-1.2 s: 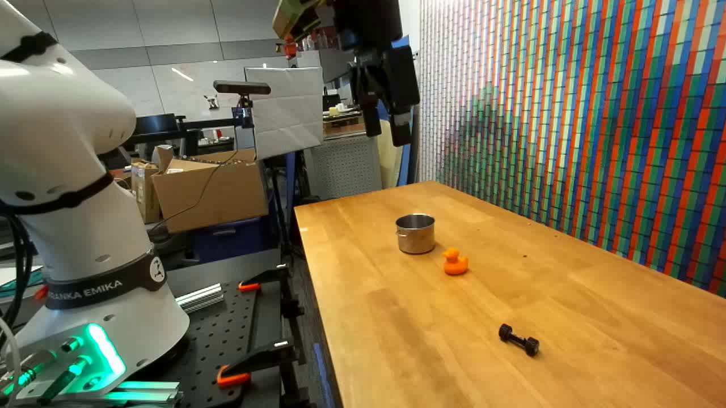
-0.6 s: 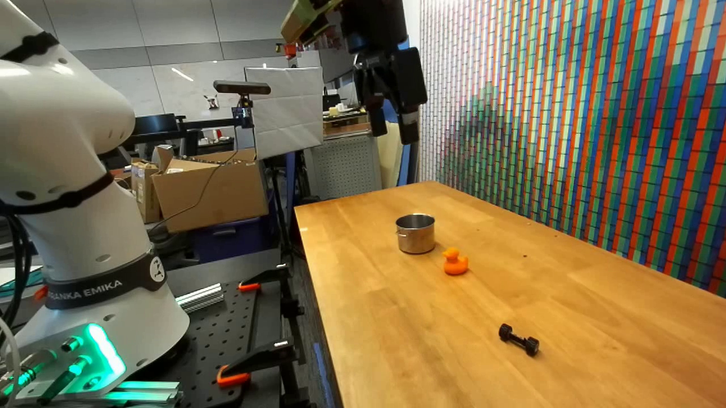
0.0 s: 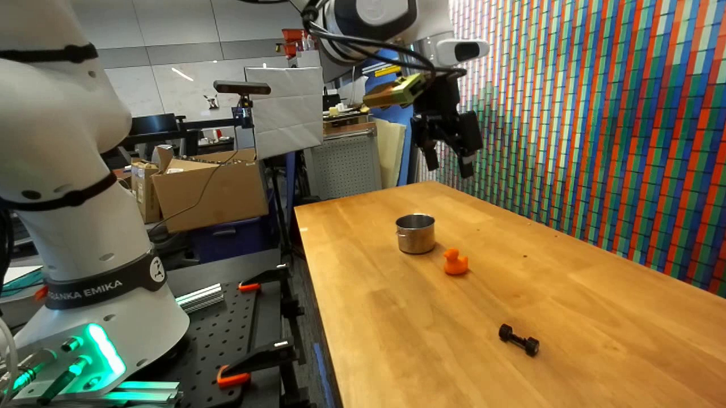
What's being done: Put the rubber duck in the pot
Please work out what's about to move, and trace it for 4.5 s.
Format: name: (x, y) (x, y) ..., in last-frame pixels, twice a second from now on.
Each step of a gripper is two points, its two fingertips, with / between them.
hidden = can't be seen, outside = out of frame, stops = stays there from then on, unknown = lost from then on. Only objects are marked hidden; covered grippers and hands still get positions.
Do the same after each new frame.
orange rubber duck: (455, 263) (455, 263) (455, 263) (456, 263) (457, 264) (456, 239) (448, 207) (432, 204) hidden hidden
gripper: (467, 176)/(435, 170) (480, 235)/(449, 221) (462, 266)/(435, 248) (468, 264)/(442, 248) (463, 275)/(450, 266) (468, 252)/(457, 244) (452, 219)/(443, 211) (433, 217)/(425, 207) (395, 225)/(389, 211) (436, 215)/(420, 195)

